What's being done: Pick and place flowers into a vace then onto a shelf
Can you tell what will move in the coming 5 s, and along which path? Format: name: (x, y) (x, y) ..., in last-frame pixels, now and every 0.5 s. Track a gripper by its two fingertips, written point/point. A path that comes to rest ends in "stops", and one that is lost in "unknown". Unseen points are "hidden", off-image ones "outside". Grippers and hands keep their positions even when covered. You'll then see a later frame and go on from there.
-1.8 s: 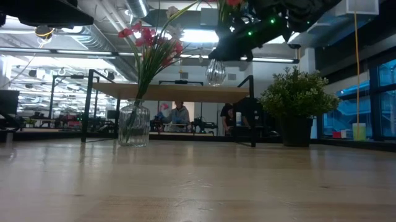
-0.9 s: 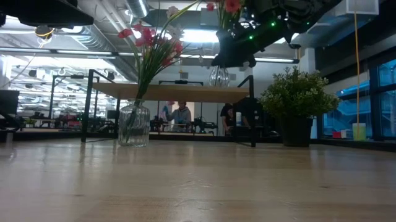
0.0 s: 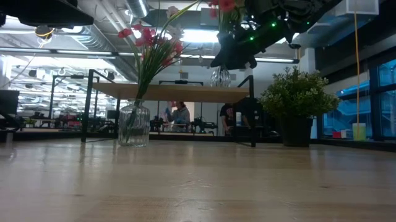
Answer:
robot's right gripper: (211, 60)/(219, 64) (212, 61)/(218, 64) (211, 61)/(218, 64) (212, 60)/(220, 63) (211, 59)/(219, 62) (212, 58)/(220, 61) (213, 56)/(220, 59) (215, 51)/(222, 55) (215, 51)/(223, 55) (215, 50)/(222, 54) (216, 47)/(223, 50)

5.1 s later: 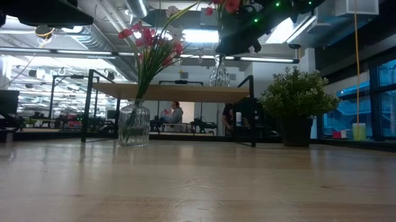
robot's right gripper: (216, 46)/(223, 50) (218, 48)/(225, 51) (221, 41)/(228, 45) (220, 40)/(227, 44) (224, 36)/(231, 41) (226, 36)/(233, 41) (229, 41)/(235, 46) (233, 42)/(239, 46) (238, 45)/(244, 49) (243, 36)/(249, 41) (250, 43)/(257, 47)

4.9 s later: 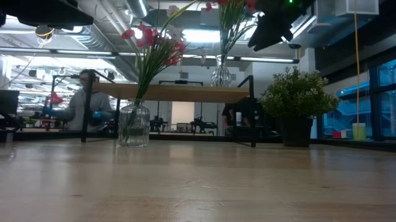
robot's left gripper: (91, 20)/(89, 20) (91, 20)/(88, 19) (91, 20)/(88, 19) (91, 20)/(89, 19) (95, 21)/(93, 21) (103, 22)/(99, 21) (104, 25)/(100, 22) (118, 35)/(117, 29) (129, 70)/(131, 70) (123, 89)/(128, 91) (119, 108)/(125, 111)
robot's right gripper: (248, 40)/(254, 44) (252, 45)/(259, 48) (261, 29)/(267, 34) (270, 18)/(273, 23) (278, 6)/(278, 6) (282, 9)/(282, 10) (282, 9)/(282, 10) (281, 3)/(281, 4) (281, 5)/(281, 6) (281, 10)/(281, 10) (279, 16)/(279, 16)

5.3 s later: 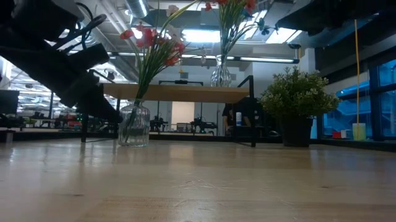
ribbed cylindrical glass vase: (134, 124) (134, 124) (134, 124) (134, 124) (134, 124) (134, 124) (135, 124) (136, 124) (136, 124) (136, 109) (137, 91)
pink and white flower bunch: (152, 60) (152, 60) (152, 60) (152, 60) (152, 60) (152, 61) (153, 61) (153, 61) (154, 61) (154, 47) (153, 30)
robot's left gripper: (117, 116)/(122, 120) (113, 127)/(113, 130) (116, 120)/(118, 127) (112, 127)/(116, 129) (116, 114)/(125, 118) (124, 118)/(136, 121) (132, 119)/(144, 122) (135, 118)/(146, 120) (136, 118)/(145, 119) (138, 107)/(146, 106) (138, 89)/(144, 85)

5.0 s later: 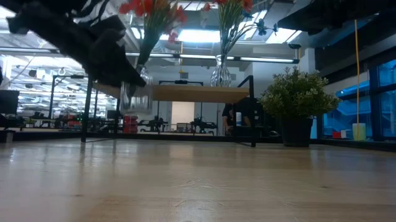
ribbed cylindrical glass vase: (137, 91) (143, 59) (141, 54) (144, 59) (148, 68) (150, 70) stops
pink and white flower bunch: (153, 30) (156, 6) (153, 4) (155, 12) (161, 24) (164, 29) (166, 31) stops
robot's left gripper: (138, 89)/(144, 85) (146, 56)/(152, 53) (138, 46)/(147, 44) (143, 53)/(154, 52) (145, 66)/(156, 65) (146, 71)/(157, 71) (148, 73)/(158, 72) (147, 75)/(157, 73) (145, 78)/(157, 76) (145, 70)/(156, 67) (137, 57)/(145, 53)

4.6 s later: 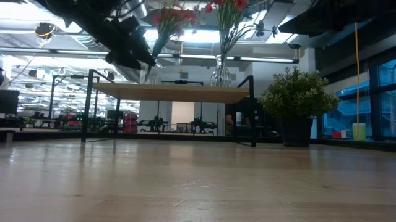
robot's left gripper: (144, 67)/(154, 64) (134, 53)/(142, 49) (122, 29)/(122, 27) (101, 32)/(101, 32) (103, 39)/(103, 39) (108, 56)/(108, 56) (109, 55)/(109, 55) (107, 55)/(107, 55) (109, 56)/(109, 56) stops
robot's right gripper: (280, 21)/(280, 22) (280, 21)/(280, 22) (281, 20)/(281, 21) (272, 31)/(272, 31) (269, 21)/(269, 21) (295, 10)/(295, 10) (311, 28)/(311, 28) (309, 42)/(309, 42) (310, 47)/(308, 48) stops

